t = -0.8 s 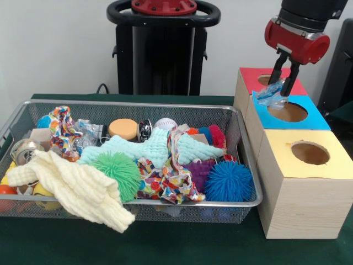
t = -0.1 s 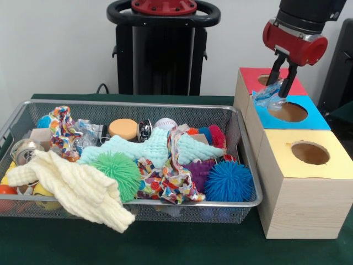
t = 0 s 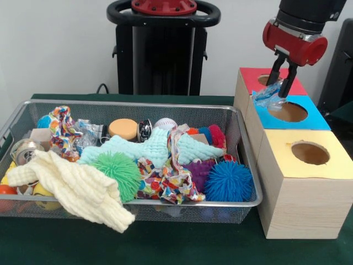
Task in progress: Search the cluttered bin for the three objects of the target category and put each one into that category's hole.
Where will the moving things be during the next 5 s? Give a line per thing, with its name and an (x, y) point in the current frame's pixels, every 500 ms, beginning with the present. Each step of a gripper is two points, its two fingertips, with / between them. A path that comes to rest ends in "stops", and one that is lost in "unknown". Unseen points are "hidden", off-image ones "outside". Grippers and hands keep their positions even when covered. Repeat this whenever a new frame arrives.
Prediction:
crushed plastic bottle with blue label: (270, 96) (271, 97) (272, 99) (274, 101) (283, 104) (292, 107) (292, 109) (292, 109) (289, 109) (285, 108) (283, 108)
gripper: (273, 92)/(268, 88) (275, 92)/(270, 88) (275, 95)/(270, 92) (276, 97)/(271, 93) (287, 99)/(282, 96) (296, 104)/(290, 100) (296, 106)/(290, 102) (294, 107)/(289, 103) (293, 107)/(287, 103) (287, 104)/(281, 101) (283, 103)/(277, 100)

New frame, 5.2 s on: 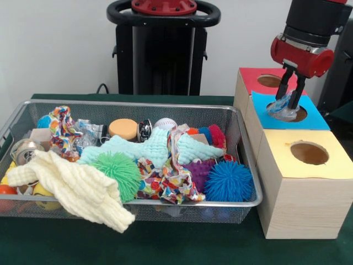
gripper: (283, 104)/(277, 100) (284, 104)/(279, 101) (289, 109)/(274, 101) (276, 118)/(261, 109) (273, 119)/(258, 109) (276, 113)/(260, 103) (233, 102)/(220, 93) (182, 97)/(173, 88) (169, 96)/(160, 87) (155, 93)/(144, 83) (88, 92)/(82, 80)

